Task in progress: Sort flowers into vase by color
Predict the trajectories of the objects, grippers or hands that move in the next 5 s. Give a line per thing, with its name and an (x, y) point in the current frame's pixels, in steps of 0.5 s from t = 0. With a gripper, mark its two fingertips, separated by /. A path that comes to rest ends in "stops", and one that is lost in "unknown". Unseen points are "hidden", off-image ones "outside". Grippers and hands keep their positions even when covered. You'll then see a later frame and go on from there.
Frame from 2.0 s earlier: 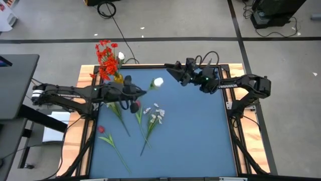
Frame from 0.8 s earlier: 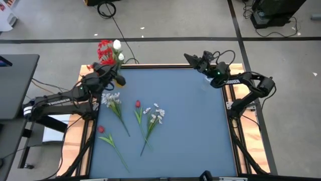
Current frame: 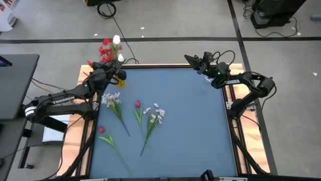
white tulip: (116, 53) (112, 54) (112, 60) (114, 64) (115, 68) (116, 72) (115, 73) (115, 75) (116, 77) (119, 77) (119, 77)
red flower bunch: (110, 56) (110, 56) (111, 58) (112, 58) (113, 59) (113, 60) (111, 61) (111, 61) (112, 61) (102, 65) (101, 71)
robot's left gripper: (116, 60)/(116, 60) (115, 63)/(115, 63) (115, 70)/(116, 70) (118, 73)/(119, 73) (121, 76)/(125, 78) (112, 81)/(117, 85) (114, 85)/(118, 88) (109, 90)/(113, 93) (111, 84)/(115, 86) (107, 77)/(111, 81) (112, 78)/(116, 82)
robot's right gripper: (186, 57)/(185, 55) (184, 59)/(183, 58) (184, 62)/(182, 60) (181, 67)/(180, 65) (175, 77)/(174, 75) (171, 86)/(172, 85) (170, 93)/(171, 92) (170, 97)/(171, 96) (170, 98)/(171, 97) stops

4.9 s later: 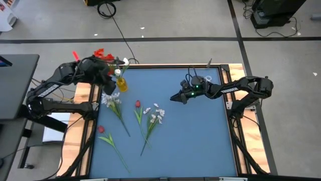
red flower bunch: (102, 69) (97, 76) (96, 74) (95, 74) (98, 73) (108, 67) (131, 77) (138, 81) (139, 79) (140, 79) (145, 92)
red flower bunch: (108, 67) (108, 66) (107, 67) (107, 68) (108, 68) (109, 71) (114, 74) stops
robot's left gripper: (112, 78)/(116, 82) (110, 75)/(114, 79) (101, 69)/(105, 73) (95, 57)/(98, 61) (100, 48)/(100, 53) (119, 43)/(116, 48) (147, 51)/(144, 56) (162, 62)/(160, 68) (163, 63)/(161, 68) (163, 62)/(162, 67) (161, 48)/(163, 55)
robot's right gripper: (170, 100)/(171, 98) (170, 100)/(170, 99) (170, 99)/(170, 97) (170, 99)/(170, 98) (168, 94)/(168, 94) (167, 97)/(166, 98) (165, 93)/(163, 92) (162, 71)/(160, 67) (157, 60)/(157, 57) (152, 61)/(150, 59) (150, 67)/(150, 67)

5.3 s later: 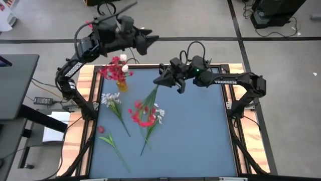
red flower bunch: (149, 102) (151, 97) (159, 101) (170, 111) (173, 115) (171, 116) (175, 111) (176, 101) (176, 63) (177, 47) (177, 53)
robot's left gripper: (152, 32)/(158, 37) (149, 26)/(152, 30) (153, 36)/(151, 44) (165, 77)/(160, 88) (167, 74)/(162, 80) (164, 80)/(162, 82) (160, 79)/(160, 79) (152, 86)/(152, 86) (148, 70)/(148, 70) (153, 71)/(153, 71) (158, 78)/(158, 78)
robot's right gripper: (155, 81)/(154, 80) (157, 75)/(157, 74) (160, 77)/(160, 76) (164, 93)/(164, 93) (160, 93)/(160, 93) (160, 92)/(160, 92) (159, 87)/(158, 87) (165, 77)/(162, 77) (172, 52)/(174, 49) (165, 66)/(164, 62) (163, 67)/(163, 65)

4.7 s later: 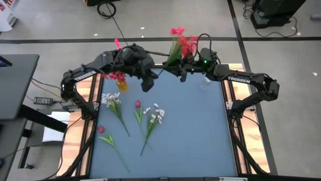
red flower bunch: (178, 51) (176, 55) (175, 59) (173, 62) (170, 60) (133, 31) (118, 25) (114, 37) (110, 48) stops
robot's left gripper: (157, 77)/(157, 77) (157, 78)/(158, 79) (160, 66)/(163, 73) (169, 65)/(171, 73) (173, 69)/(174, 71) (139, 40)/(140, 40) (121, 26)/(121, 26) (119, 46)/(119, 46) (116, 52)/(116, 52) (116, 54)/(117, 55) (114, 53)/(114, 54)
robot's right gripper: (163, 67)/(163, 63) (163, 67)/(163, 67) (163, 78)/(162, 77) (162, 80)/(162, 79) (162, 80)/(162, 78) (164, 74)/(165, 73) (163, 79)/(164, 78) (162, 82)/(163, 81) (162, 80)/(164, 79) stops

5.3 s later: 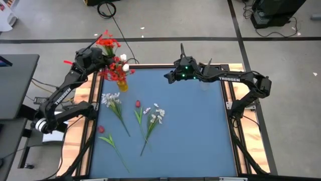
red flower bunch: (109, 50) (111, 51) (111, 51) (111, 52) (112, 53) (113, 56) (117, 61) (119, 61) (127, 64) (132, 66) (132, 66)
red flower bunch: (116, 74) (116, 74) (116, 76) (115, 77) (115, 79) (114, 80) (112, 83) (112, 83) (112, 81) (113, 79) (114, 79)
white tulip: (122, 68) (122, 68) (123, 71) (124, 73) (124, 74) (124, 74) (123, 73) (123, 75) stops
robot's left gripper: (115, 55)/(115, 55) (117, 55)/(117, 55) (120, 59)/(120, 59) (119, 61)/(119, 61) (116, 54)/(116, 54) (119, 60)/(119, 61) (121, 65)/(122, 66) (121, 66)/(123, 69) (118, 61)/(123, 69) (111, 51)/(118, 58) (112, 46)/(118, 53)
robot's right gripper: (164, 77)/(165, 76) (164, 77)/(165, 76) (163, 75)/(165, 75) (163, 75)/(165, 74) (164, 75)/(165, 75) (165, 74)/(166, 73) (166, 70)/(167, 69) (165, 70)/(167, 69) (164, 72)/(166, 71) (164, 72)/(166, 71) (154, 69)/(156, 69)

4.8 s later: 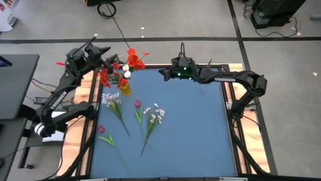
robot's left gripper: (111, 48)/(118, 55) (111, 37)/(117, 44) (114, 37)/(120, 43) (116, 35)/(122, 41) (108, 34)/(114, 41) (100, 52)/(105, 57) (133, 49)/(134, 54) (162, 88)/(163, 97) (138, 114)/(141, 121) (122, 126)/(127, 130) (115, 123)/(121, 124)
robot's right gripper: (159, 71)/(161, 70) (145, 66)/(147, 66) (132, 65)/(134, 64) (131, 64)/(131, 62) (134, 56)/(135, 54) (142, 46)/(145, 43) (168, 48)/(170, 46) (179, 57)/(181, 54) (181, 60)/(183, 57) (176, 67)/(179, 65) (176, 78)/(179, 75)

